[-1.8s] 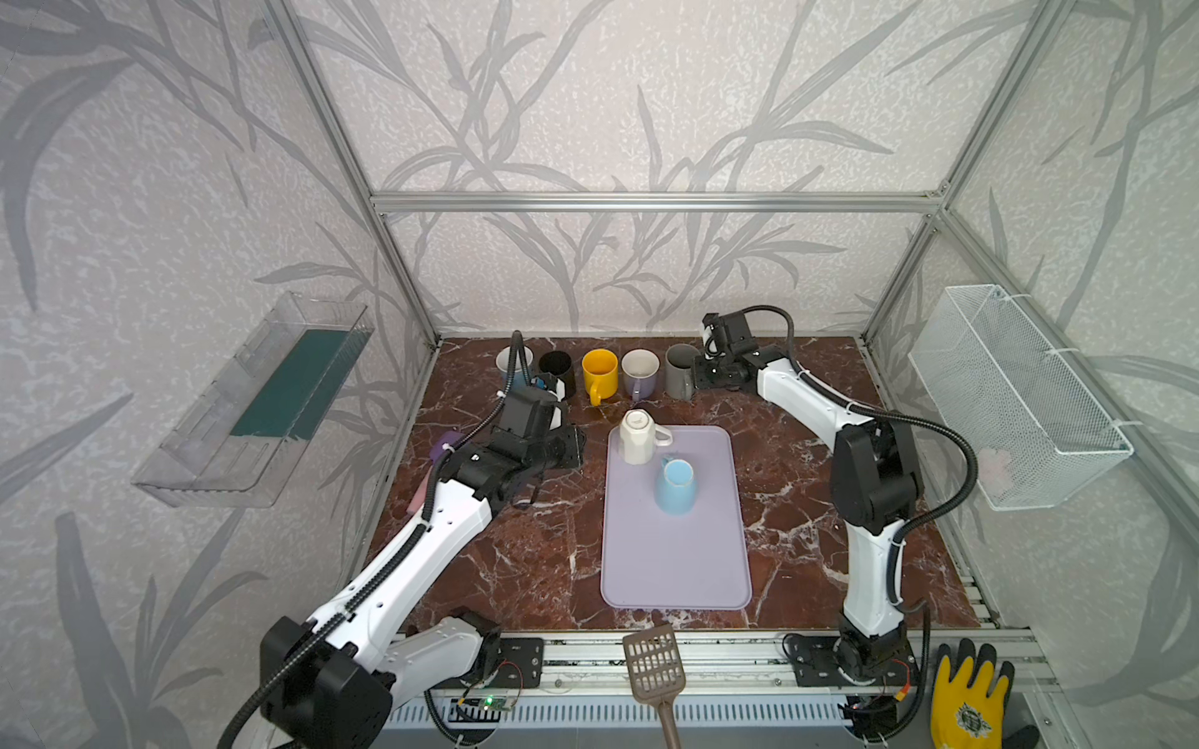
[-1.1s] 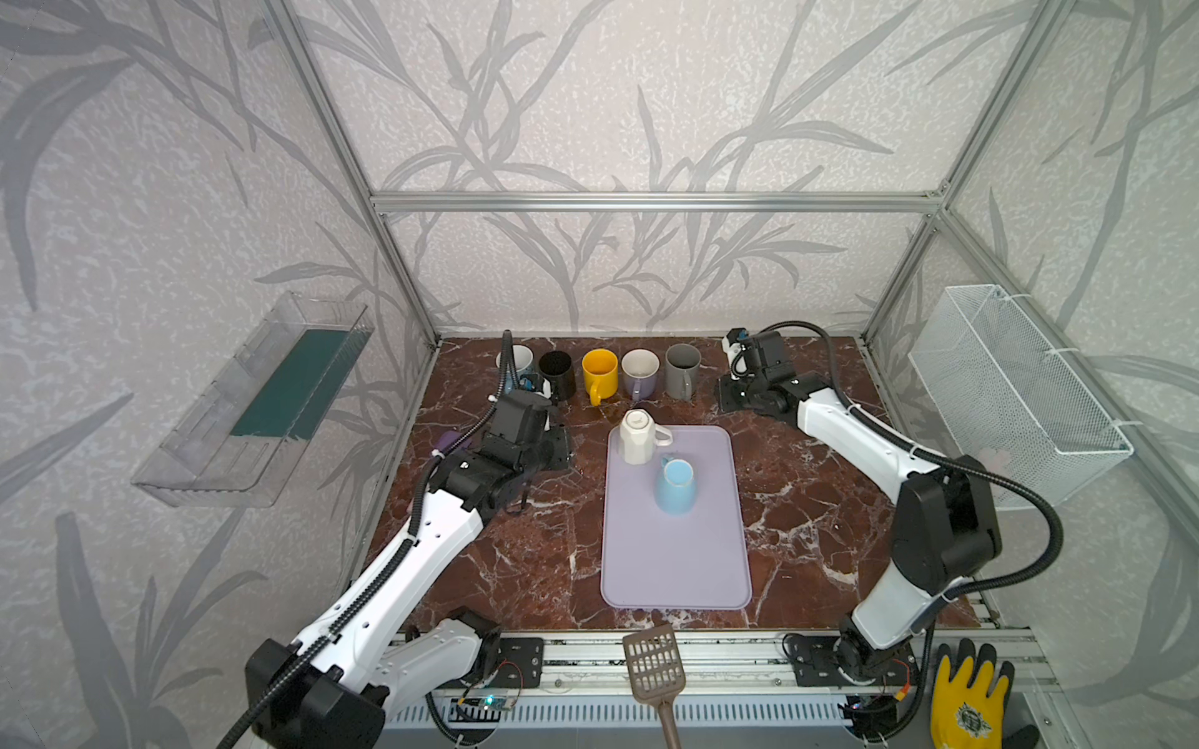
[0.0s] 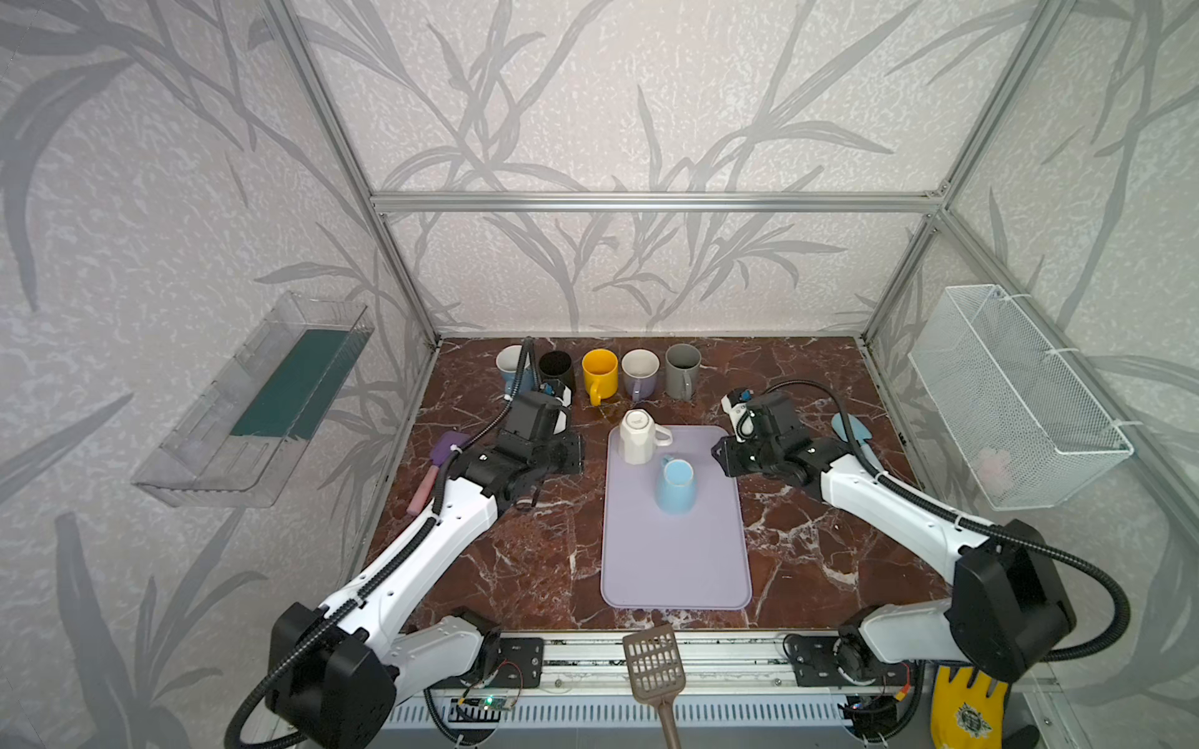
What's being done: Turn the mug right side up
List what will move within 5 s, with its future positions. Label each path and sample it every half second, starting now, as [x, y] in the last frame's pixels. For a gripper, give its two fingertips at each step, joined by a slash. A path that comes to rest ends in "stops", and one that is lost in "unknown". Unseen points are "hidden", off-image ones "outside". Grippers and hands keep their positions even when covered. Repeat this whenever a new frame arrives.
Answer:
robot's left gripper: [571, 444]/[583, 444] [576, 449]/[589, 449] [577, 451]/[590, 451] [576, 453]/[589, 453] [577, 455]/[590, 455] [587, 461]/[599, 461] [606, 472]/[616, 472] [619, 477]/[629, 477] stops
robot's right gripper: [713, 452]/[724, 450] [697, 451]/[708, 448] [670, 422]/[680, 417] [661, 423]/[670, 418] [659, 437]/[666, 431] [649, 454]/[655, 447] [640, 476]/[645, 468] [658, 461]/[664, 454] [691, 465]/[700, 460] [703, 466]/[713, 462] [707, 468]/[716, 464]

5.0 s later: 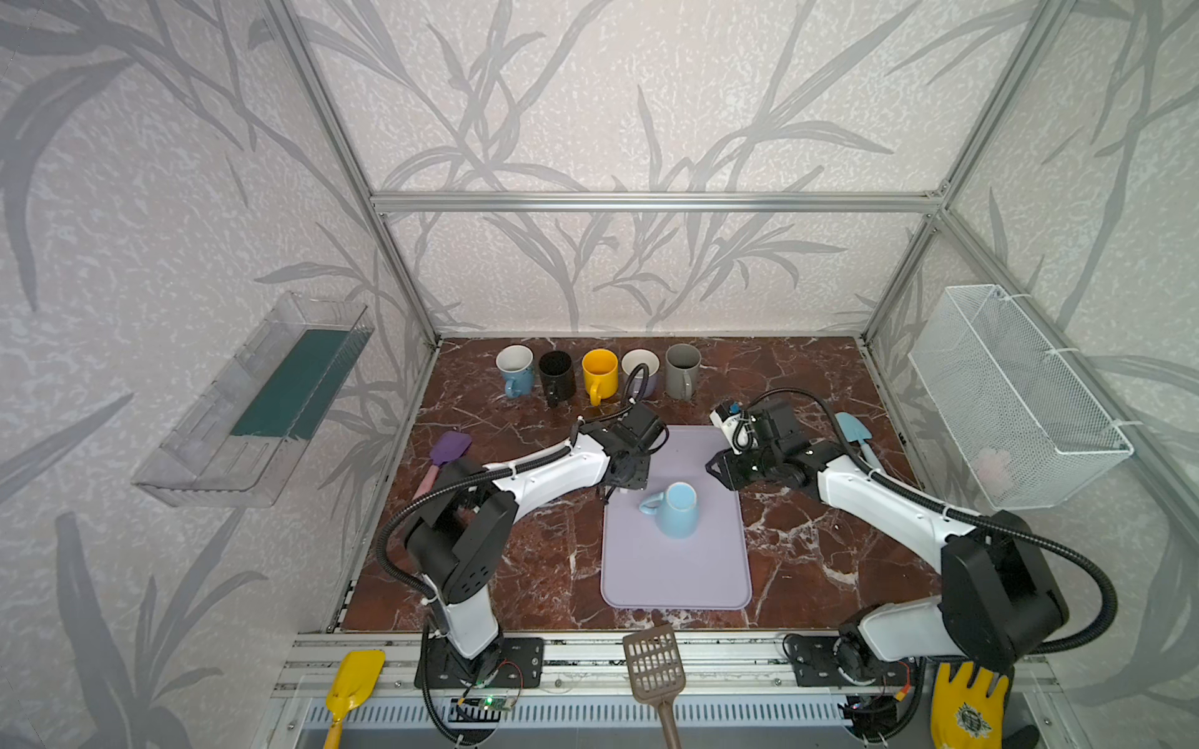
white mug: [633, 453] hidden hidden hidden [635, 445] [635, 431] [628, 403] [641, 393] [649, 384] stops
robot's left gripper: [618, 473]/[631, 474] [618, 472]/[629, 474] [621, 471]/[626, 472] [620, 471]/[626, 472] [615, 465]/[621, 467] [620, 447]/[625, 448] [618, 427]/[623, 426] [639, 418]/[642, 417] [651, 406]/[653, 405] stops
robot's right gripper: [707, 468]/[716, 464] [707, 469]/[717, 465] [708, 471]/[719, 467] [715, 468]/[727, 464] [714, 462]/[733, 455] [713, 455]/[730, 449] [698, 443]/[712, 439] [687, 431]/[694, 430] [680, 418]/[682, 420] [675, 413]/[675, 415] [668, 409]/[667, 410]

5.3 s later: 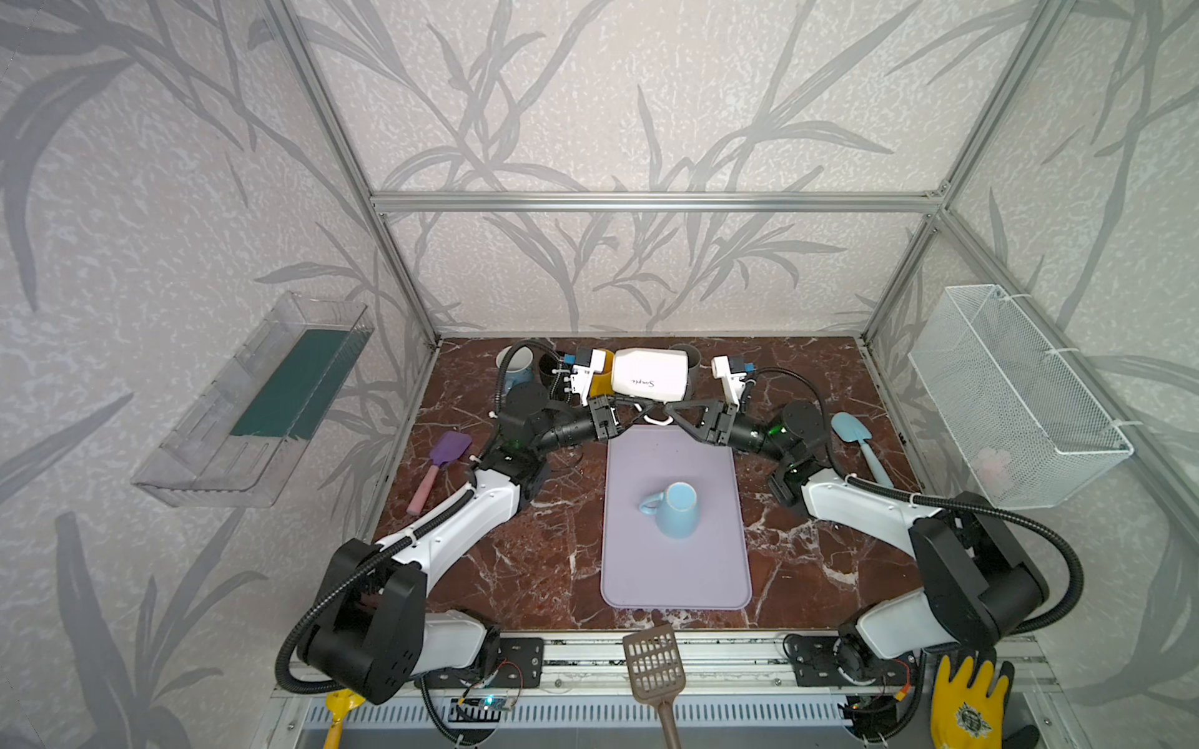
white mug: [650, 376] [649, 373] [647, 374] [652, 379] [658, 386] [668, 391] [691, 399] [711, 406] [722, 403] [729, 398] [734, 392]
robot's left gripper: [652, 406]/[653, 405] [652, 402]/[653, 402] [652, 403]/[654, 401] [656, 407]/[660, 405] [655, 413]/[660, 410] [643, 425]/[653, 422] [630, 436]/[642, 433] [625, 439]/[638, 436] [624, 437]/[637, 435] [617, 437]/[632, 435] [613, 441]/[628, 440]
robot's right gripper: [666, 405]/[665, 407] [661, 403]/[660, 404] [659, 403]/[658, 404] [666, 408]/[667, 409] [672, 412]/[673, 414] [679, 416]/[681, 418] [699, 425]/[701, 427] [718, 431]/[721, 433] [730, 427]/[735, 428] [733, 419]/[738, 420] [736, 410]/[742, 411]

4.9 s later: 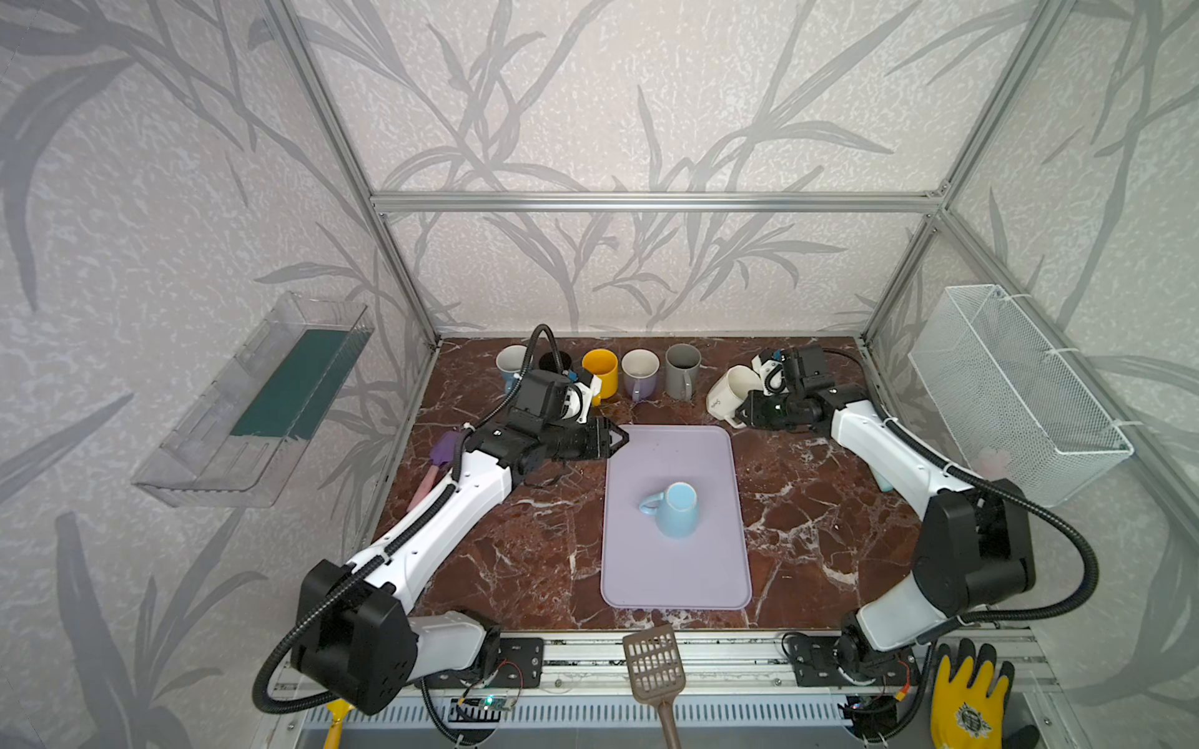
robot's left gripper: [613, 440]/[628, 439] [610, 444]/[626, 443] [605, 446]/[621, 445] [600, 450]/[617, 450] [599, 451]/[615, 451] [592, 454]/[609, 454] stops
robot's right gripper: [737, 413]/[742, 414] [735, 403]/[741, 403] [736, 394]/[742, 394] [727, 390]/[734, 389] [728, 394]/[734, 393] [727, 392]/[733, 391] stops

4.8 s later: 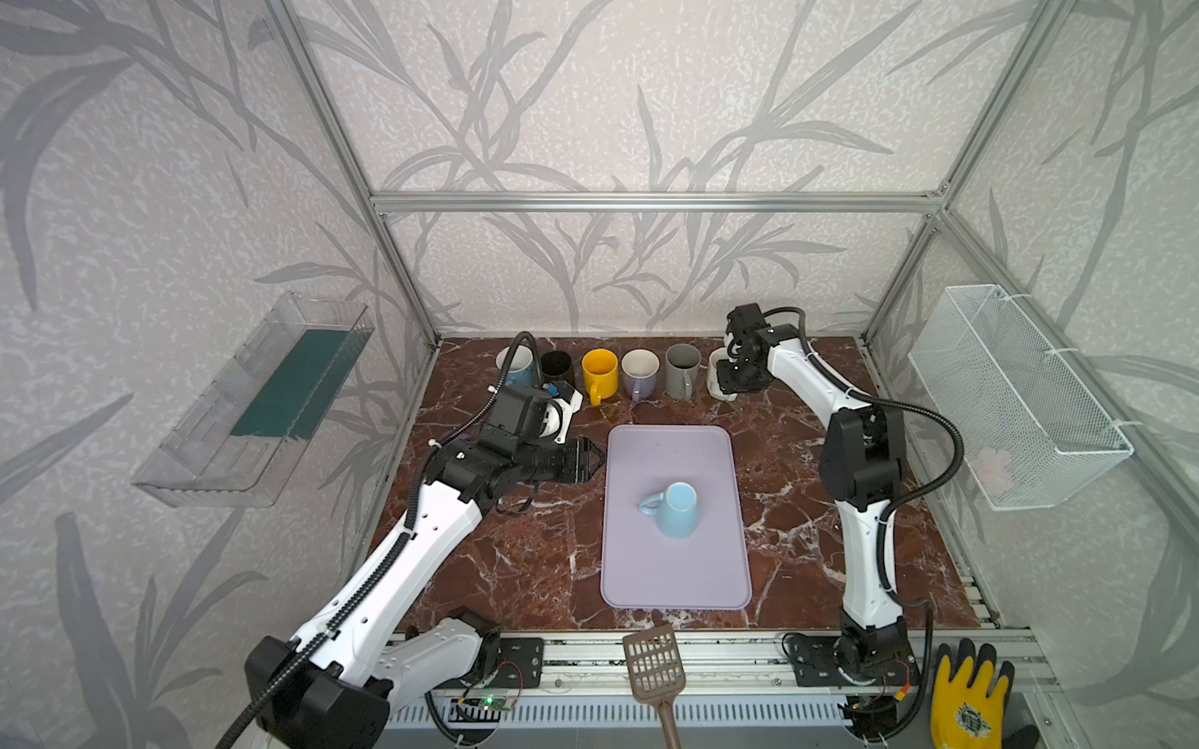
light blue mug: [674, 509] [674, 509] [674, 509] [674, 509] [674, 509] [674, 509] [683, 509] [697, 512] stops
robot's left gripper: [584, 457]/[605, 459] [585, 458]/[606, 460] [596, 461]/[616, 465] [613, 477]/[632, 483] [631, 492]/[648, 500] [645, 491]/[660, 501] [660, 493]/[673, 503] [678, 513]/[690, 526] stops
robot's right gripper: [723, 387]/[737, 387] [732, 382]/[750, 381] [739, 391]/[757, 390] [747, 425]/[765, 423] [744, 455]/[761, 454] [748, 457]/[765, 455] [749, 457]/[767, 455] stops

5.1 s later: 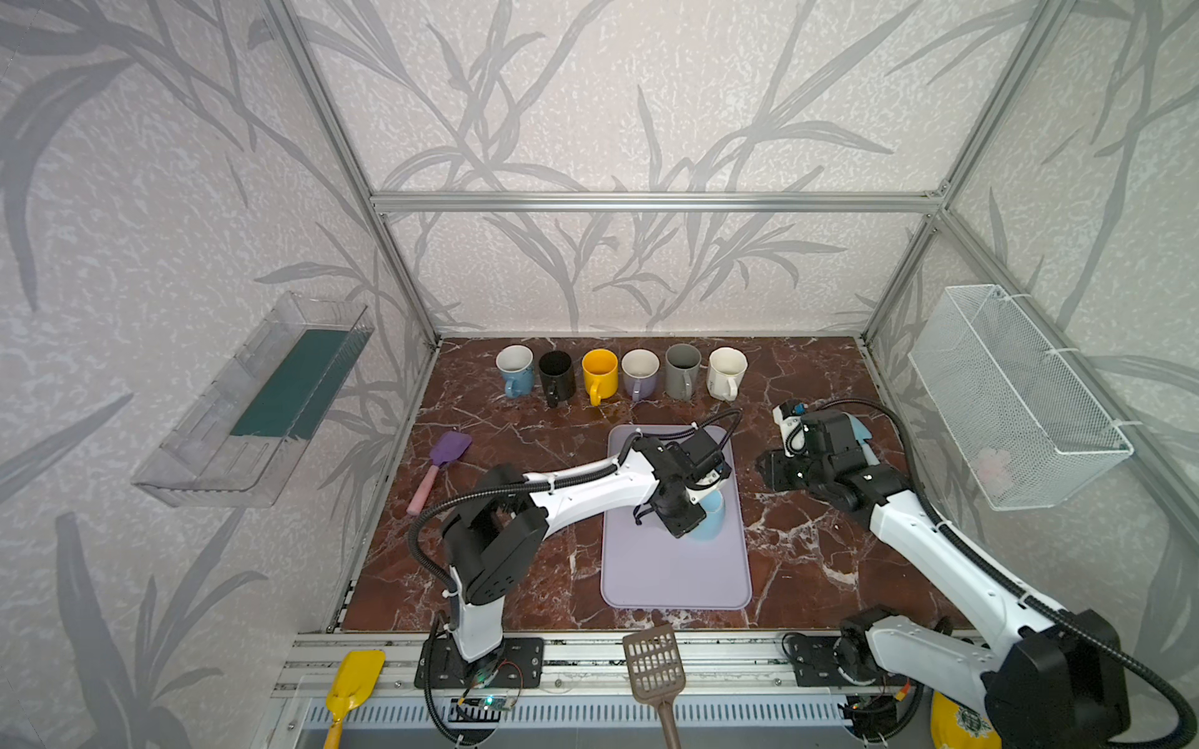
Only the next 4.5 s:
light blue mug: [701, 513] [701, 512] [699, 509] [694, 502] [675, 480] [660, 457] [649, 438] [653, 428] [647, 426] [640, 425]
robot's left gripper: [679, 515]/[688, 528] [681, 518]/[685, 523] [682, 518]/[685, 522] [675, 512]/[678, 516] [661, 493]/[664, 496] [647, 472]/[651, 474] [638, 458]/[641, 458] [644, 450]/[647, 450] [645, 440]/[647, 440] [651, 436]/[652, 436]
robot's right gripper: [756, 463]/[773, 461] [757, 462]/[775, 460] [758, 461]/[775, 460] [757, 462]/[775, 461] [747, 465]/[764, 464] [734, 463]/[750, 463] [724, 461]/[737, 462] [702, 458]/[713, 458] [684, 451]/[692, 452] [683, 449]/[692, 450]

